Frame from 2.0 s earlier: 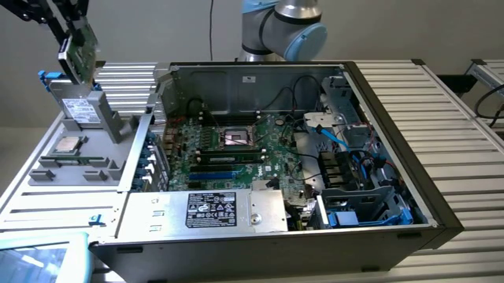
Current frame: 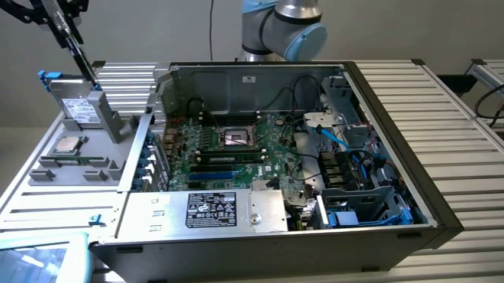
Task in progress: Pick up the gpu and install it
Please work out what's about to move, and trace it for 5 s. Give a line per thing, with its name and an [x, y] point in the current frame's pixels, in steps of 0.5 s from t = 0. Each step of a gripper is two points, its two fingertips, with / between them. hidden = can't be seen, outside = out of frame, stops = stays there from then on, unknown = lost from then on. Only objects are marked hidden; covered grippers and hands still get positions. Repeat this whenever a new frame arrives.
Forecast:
green graphics card with black cooler: [72, 46] [71, 46] [70, 46] [69, 46] [68, 46] [67, 47] [65, 47] stops

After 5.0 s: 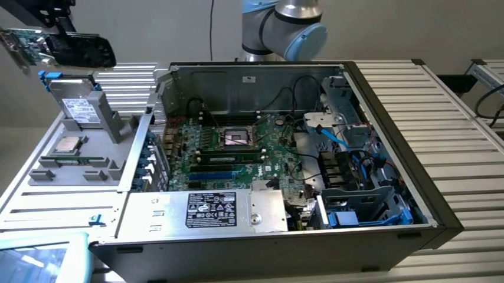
green graphics card with black cooler: [62, 49] [63, 49] [63, 49] [64, 49] [67, 49] [79, 49] [93, 50] [108, 50] [122, 50] [136, 50] [151, 50]
gripper: [71, 42]/[66, 48] [71, 42]/[66, 48] [72, 42]/[66, 48] [73, 42]/[67, 48] [74, 42]/[69, 48] [86, 42]/[81, 48] [101, 42]/[97, 47] [116, 42]/[112, 47] [131, 41]/[127, 47] [145, 41]/[142, 47] [160, 42]/[157, 47]

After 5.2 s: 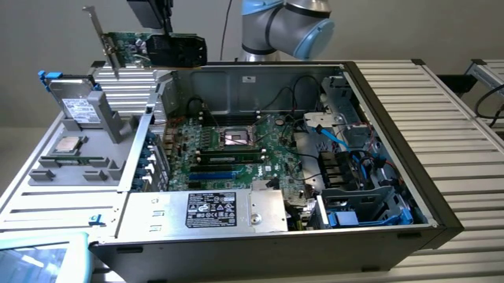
green graphics card with black cooler: [157, 50] [171, 50] [184, 50] [196, 50] [201, 50] [201, 50] [201, 51] [201, 53] [201, 63] [201, 73] [202, 82]
gripper: [165, 42]/[163, 47] [180, 42]/[178, 47] [194, 42]/[192, 48] [205, 42]/[204, 48] [210, 42]/[209, 48] [210, 42]/[209, 48] [210, 42]/[209, 48] [210, 44]/[209, 50] [210, 54]/[209, 60] [210, 65]/[210, 72] [211, 74]/[210, 81]

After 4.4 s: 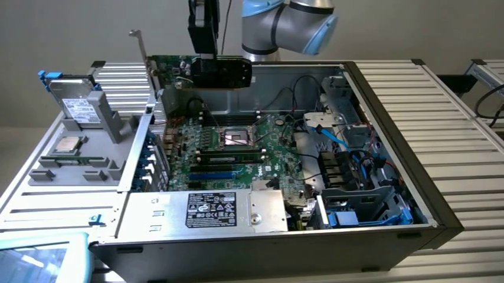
green graphics card with black cooler: [201, 72] [202, 80] [203, 88] [204, 95] [205, 103] [206, 110] [207, 116] [208, 122] [208, 127] [208, 131] [208, 135]
gripper: [210, 63]/[209, 69] [211, 72]/[210, 79] [212, 80]/[211, 87] [212, 87]/[212, 94] [213, 95]/[213, 102] [214, 102]/[214, 109] [216, 109]/[215, 116] [216, 115]/[216, 123] [217, 120]/[216, 128] [217, 124]/[217, 132] [217, 128]/[217, 136]

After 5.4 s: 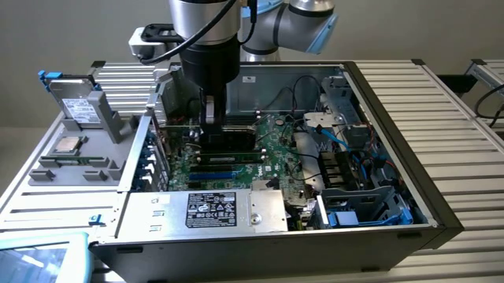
green graphics card with black cooler: [208, 138] [208, 143] [209, 147] [209, 149] [209, 152] [209, 154] [209, 156] [208, 157] stops
gripper: [218, 131]/[217, 139] [218, 135]/[218, 143] [218, 139]/[218, 147] [219, 142]/[218, 150] [219, 146]/[218, 154] [219, 147]/[218, 154] [219, 150]/[218, 157] [217, 150]/[217, 158] [217, 152]/[216, 160] stops

